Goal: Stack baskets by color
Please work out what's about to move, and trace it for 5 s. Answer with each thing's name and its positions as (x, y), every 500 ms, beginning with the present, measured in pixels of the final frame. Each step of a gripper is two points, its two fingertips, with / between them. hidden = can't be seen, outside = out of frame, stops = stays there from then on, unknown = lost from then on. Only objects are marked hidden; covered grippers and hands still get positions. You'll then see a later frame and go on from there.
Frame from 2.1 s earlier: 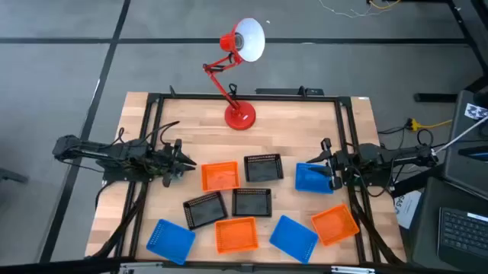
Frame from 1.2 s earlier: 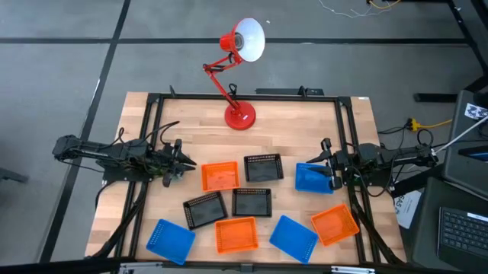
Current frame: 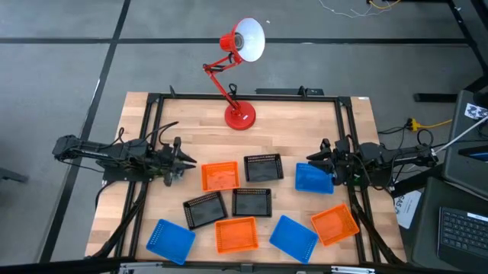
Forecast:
blue plastic basket: (294, 239) (294, 239) (294, 239) (294, 239) (294, 239) (294, 239) (294, 239) (294, 239) (294, 239) (294, 241) (301, 223)
robot's left gripper: (197, 162)/(196, 166) (193, 155)/(192, 159) (193, 152)/(193, 156) (194, 147)/(194, 151) stops
robot's right gripper: (308, 162)/(307, 158) (320, 169)/(317, 164) (336, 180)/(331, 176) (317, 211)/(314, 207) (300, 224)/(300, 220) (297, 211)/(299, 206) (294, 226)/(297, 221) (296, 229)/(299, 224) (298, 230)/(300, 226) (299, 228)/(299, 228) (300, 208)/(300, 208)

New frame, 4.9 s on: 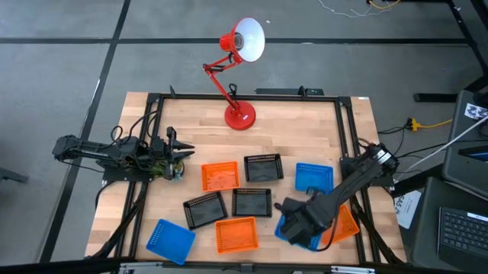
blue plastic basket: (300, 230) (304, 195) (319, 180) (327, 180) (324, 179) (322, 179) stops
robot's right gripper: (306, 213)/(306, 213) (303, 180)/(303, 180) (329, 169)/(329, 169) (328, 164)/(328, 164) (322, 166)/(322, 165) (321, 168)/(322, 166) stops

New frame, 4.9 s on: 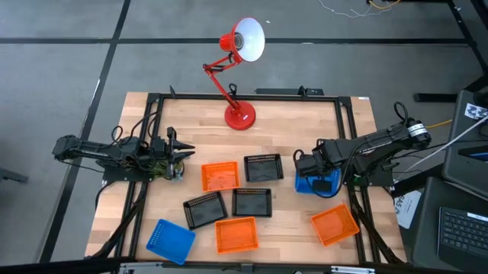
robot's left gripper: (195, 148)/(195, 152) (195, 148)/(195, 152) (195, 148)/(195, 152) (195, 148)/(195, 152) (195, 148)/(195, 152) (195, 148)/(195, 152) (195, 148)/(195, 152) (184, 139)/(183, 143) (200, 150)/(199, 154) (211, 153)/(211, 157) (211, 151)/(211, 155)
robot's right gripper: (319, 170)/(320, 167) (319, 173)/(320, 164) (318, 164)/(320, 157) (320, 163)/(322, 158) (318, 164)/(319, 159) (331, 204)/(331, 198) (330, 216)/(330, 209) (327, 221)/(326, 215) (326, 218)/(325, 212) (328, 217)/(327, 211) (324, 218)/(323, 212)

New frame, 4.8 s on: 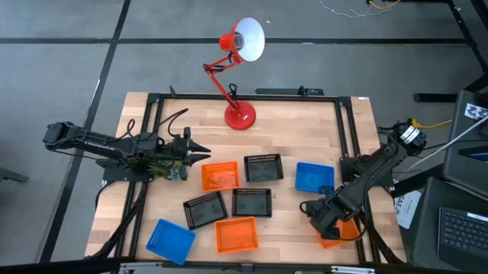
orange plastic basket: (335, 228) (339, 229) (339, 232) (338, 233) (335, 233) (314, 228) (281, 221) (261, 203) (241, 185) (225, 170) (223, 173)
robot's left gripper: (211, 151)/(211, 155) (211, 151)/(211, 155) (211, 151)/(211, 155) (211, 151)/(211, 155) (211, 151)/(211, 155) (211, 151)/(211, 155) (211, 151)/(211, 155) (211, 149)/(211, 153) (201, 144)/(201, 148) stops
robot's right gripper: (322, 220)/(321, 214) (328, 217)/(327, 211) (330, 221)/(330, 215) (330, 224)/(329, 218) (331, 224)/(330, 218) (327, 222)/(327, 222) (276, 205)/(276, 205) (232, 164)/(232, 164) (223, 153)/(223, 153) (221, 160)/(221, 160) (222, 162)/(221, 157)

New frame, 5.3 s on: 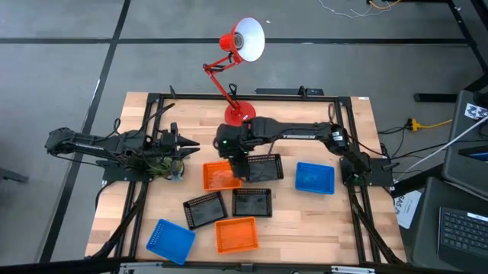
black plastic basket: (252, 202) (252, 202) (252, 202) (252, 202) (252, 202) (252, 202) (254, 200) (265, 179) (277, 158) (278, 150) (267, 159)
robot's right gripper: (232, 164)/(231, 158) (257, 199)/(256, 192) (264, 218)/(264, 212) (266, 217)/(266, 210) (264, 220)/(264, 213) (263, 219)/(264, 213) (263, 222)/(263, 222) (281, 189)/(281, 189) (288, 168)/(288, 168) (281, 170)/(281, 169) (271, 174)/(271, 173)

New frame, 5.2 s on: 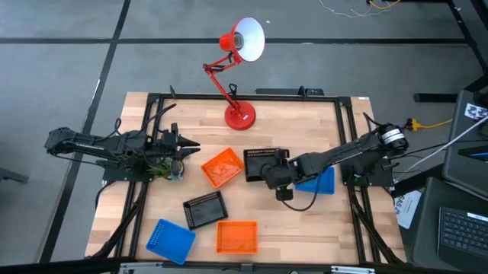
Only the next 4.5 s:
robot's left gripper: (200, 145)/(200, 148) (200, 145)/(200, 148) (200, 145)/(200, 148) (217, 155)/(217, 158) (226, 164)/(227, 167) (213, 176)/(214, 179) (210, 164)/(211, 167) (226, 169)/(227, 173) (233, 177)/(233, 181) (236, 169)/(236, 172)
robot's right gripper: (273, 175)/(273, 174) (274, 179)/(274, 175) (253, 174)/(253, 168) (281, 159)/(283, 154) (295, 165)/(298, 160) stops

